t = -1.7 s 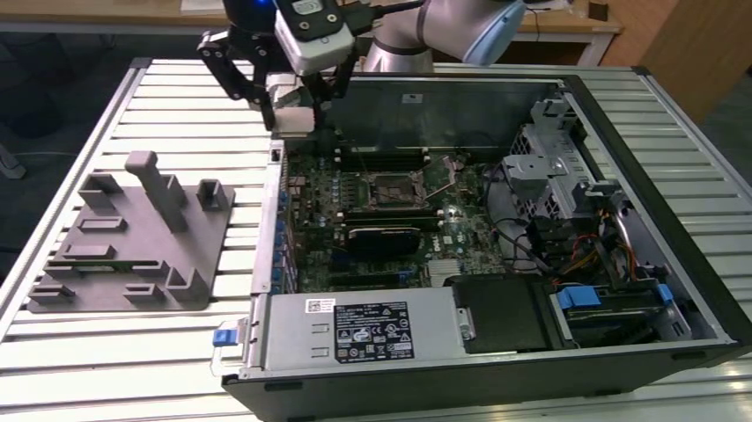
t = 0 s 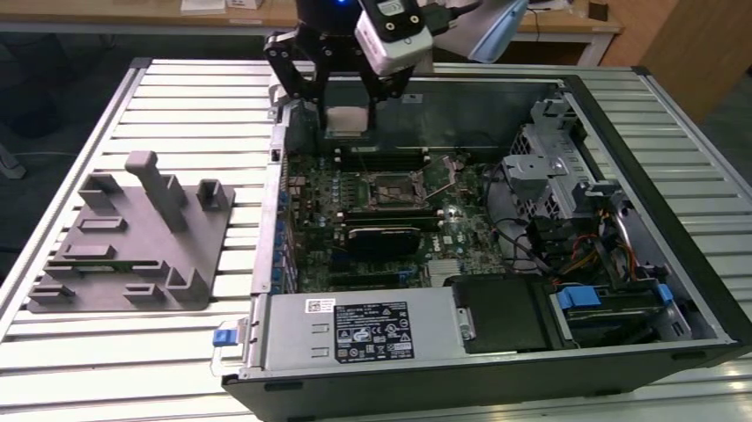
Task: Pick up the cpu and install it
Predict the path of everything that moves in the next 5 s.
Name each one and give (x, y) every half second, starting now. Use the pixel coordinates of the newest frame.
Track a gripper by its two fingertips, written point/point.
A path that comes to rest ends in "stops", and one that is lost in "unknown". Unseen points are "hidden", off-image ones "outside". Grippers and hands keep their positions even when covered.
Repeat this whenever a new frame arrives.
silver CPU chip: (347, 121) (352, 122) (358, 123) (364, 124) (370, 125) (377, 129) (382, 135) (386, 138) (387, 139) stops
gripper: (368, 124)/(327, 125) (380, 124)/(339, 125) (386, 124)/(346, 125) (386, 124)/(346, 125) (390, 128)/(350, 128) (397, 133)/(357, 134) (401, 139)/(363, 139) (403, 141)/(366, 142) (404, 142)/(368, 142) (406, 143)/(371, 143) (409, 145)/(374, 146)

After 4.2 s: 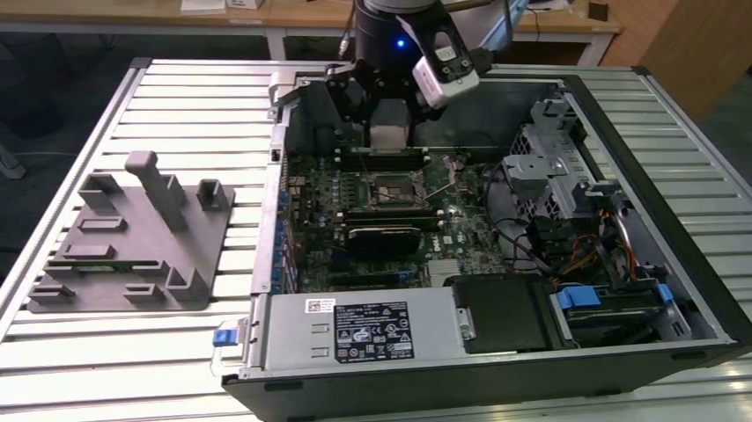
silver CPU chip: (388, 140) (389, 142) (391, 144) (393, 147) (394, 149) stops
gripper: (405, 142)/(369, 143) (407, 144)/(372, 144) (410, 146)/(375, 147) (410, 149)/(376, 149) (410, 152)/(377, 152) stops

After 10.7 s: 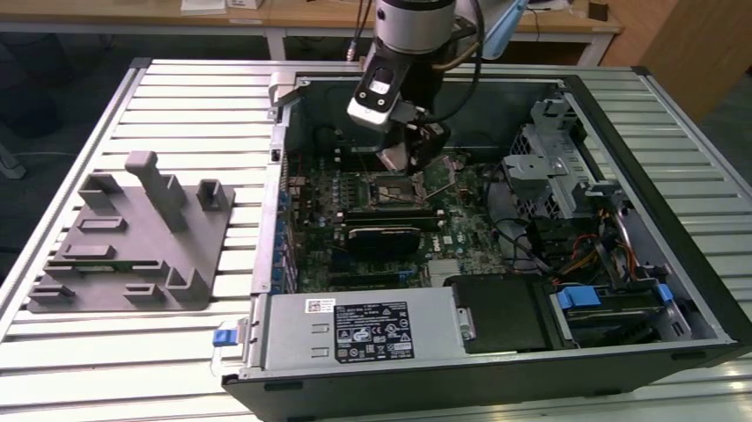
silver CPU chip: (396, 157) (397, 158) (397, 159) (398, 160) (398, 161) (398, 163) (398, 165) (397, 167) (397, 169) stops
gripper: (410, 171)/(393, 151) (409, 173)/(395, 151) (408, 174)/(396, 152) (406, 175)/(397, 152) (405, 177)/(399, 154) (404, 180)/(399, 157) (403, 183)/(398, 160) (402, 185)/(397, 162) (401, 186)/(396, 164) stops

